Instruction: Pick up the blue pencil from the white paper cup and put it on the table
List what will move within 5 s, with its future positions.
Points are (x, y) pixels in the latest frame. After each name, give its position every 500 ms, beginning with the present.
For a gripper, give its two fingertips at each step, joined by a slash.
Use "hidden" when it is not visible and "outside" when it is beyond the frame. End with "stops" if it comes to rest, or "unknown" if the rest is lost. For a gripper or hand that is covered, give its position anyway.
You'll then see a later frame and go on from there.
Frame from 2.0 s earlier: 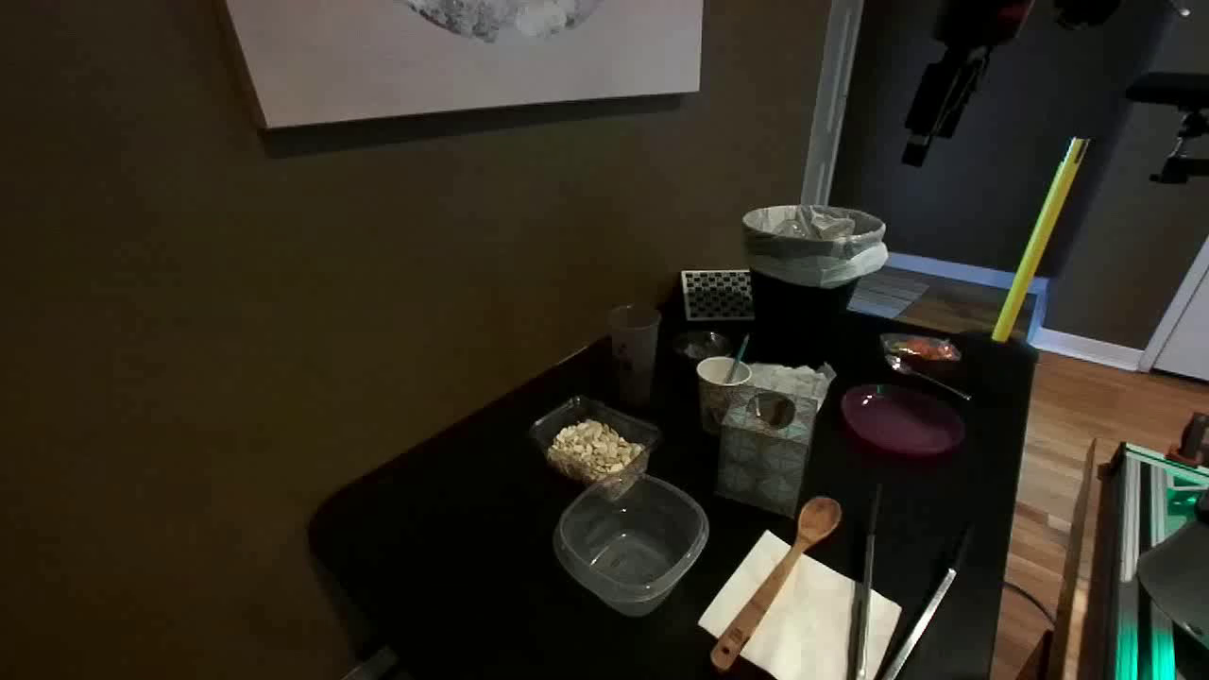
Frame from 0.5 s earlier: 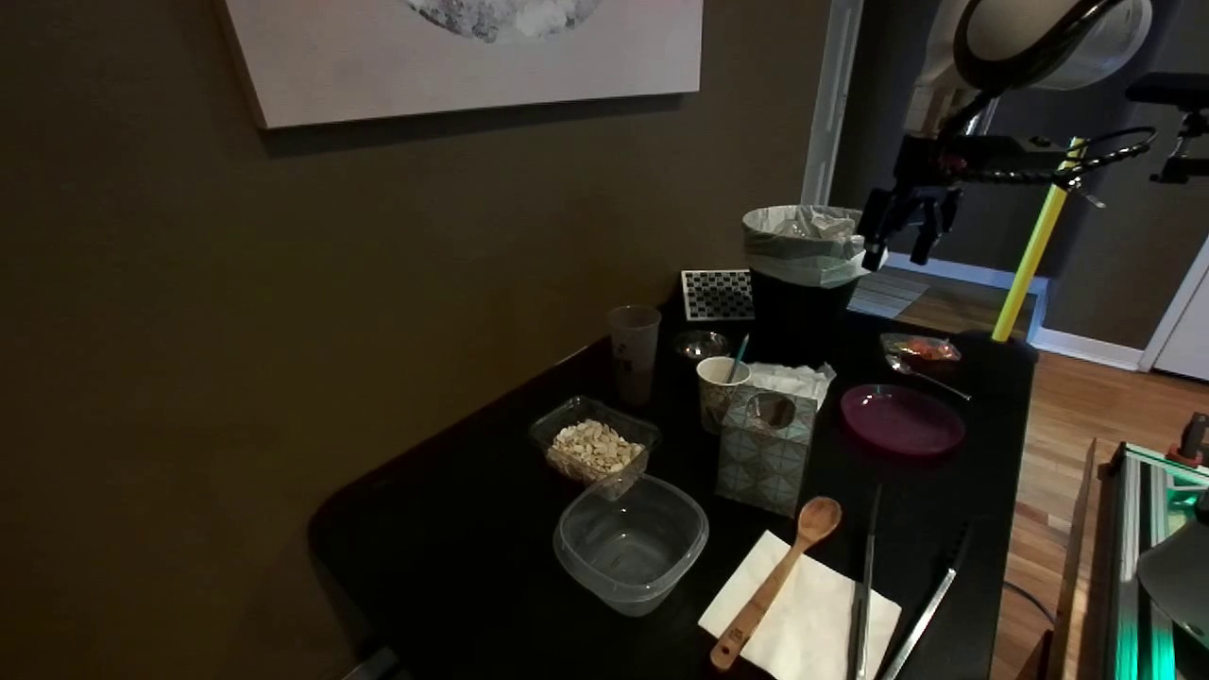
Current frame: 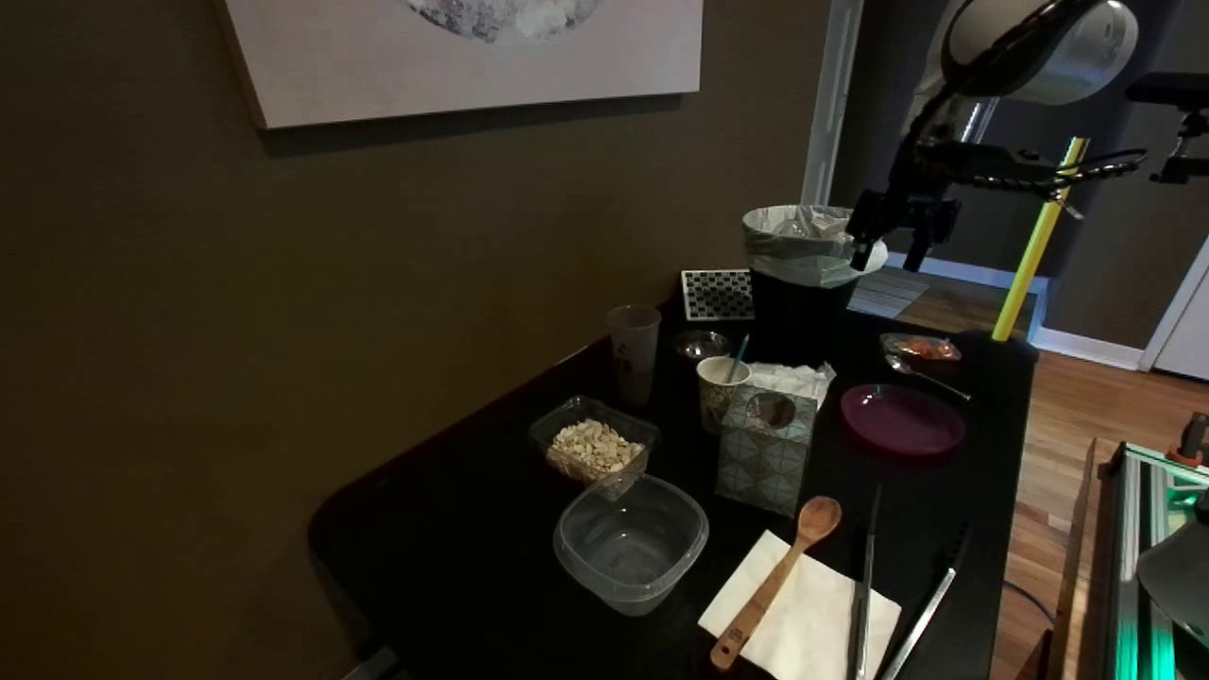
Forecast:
gripper: (908, 271)/(860, 271) (866, 300)/(815, 289) (815, 330)/(766, 315) (789, 346)/(740, 330) (777, 349)/(730, 332) (767, 351)/(723, 335) (764, 351)/(725, 337) (762, 351)/(726, 338) (760, 351)/(729, 340) (763, 348)/(734, 338) (766, 351)/(744, 344)

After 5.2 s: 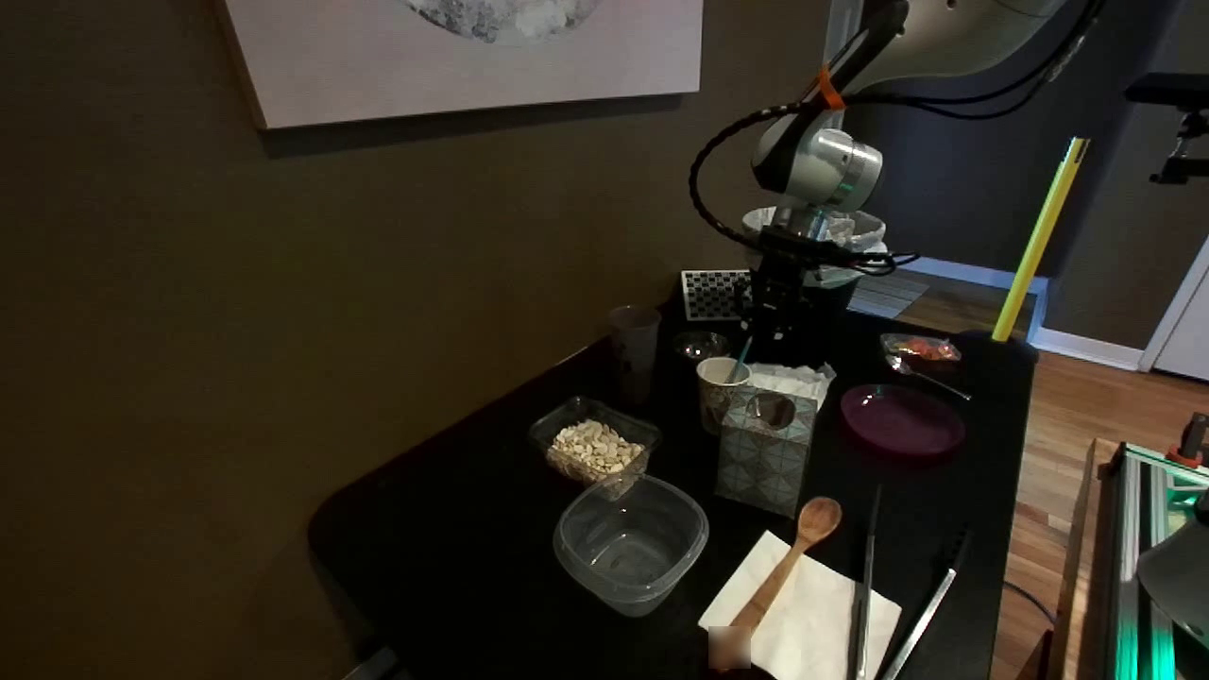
blue pencil: (731, 380) (733, 379) (736, 378) (738, 378) (739, 378) (740, 378) (737, 360) (744, 329) (758, 308) (766, 321) (773, 334)
gripper: (766, 352)/(746, 346) (766, 353)/(750, 348) (764, 353)/(752, 349) (763, 353)/(751, 350) (756, 353)/(751, 351) (755, 352)/(750, 351) (751, 334)/(746, 333) (754, 306)/(749, 305) (775, 263)/(770, 262) (789, 262)/(784, 262) (793, 297)/(789, 296)

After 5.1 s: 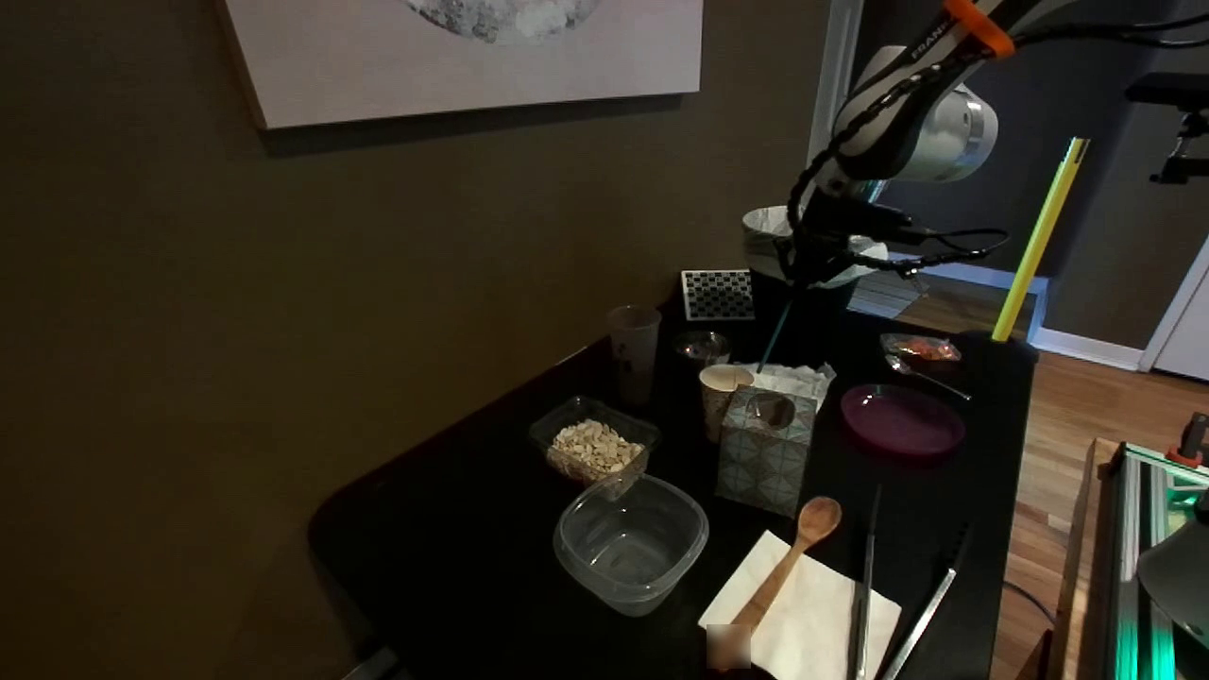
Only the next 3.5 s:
blue pencil: (774, 336) (767, 353) (764, 364) (767, 379) (786, 417) (802, 450) stops
gripper: (793, 299)/(788, 299) (784, 321)/(779, 320) (780, 336)/(775, 336) (786, 343)/(766, 341) (802, 348)/(756, 343) (805, 345)/(758, 340) (817, 310)/(771, 304) (837, 290)/(789, 289)

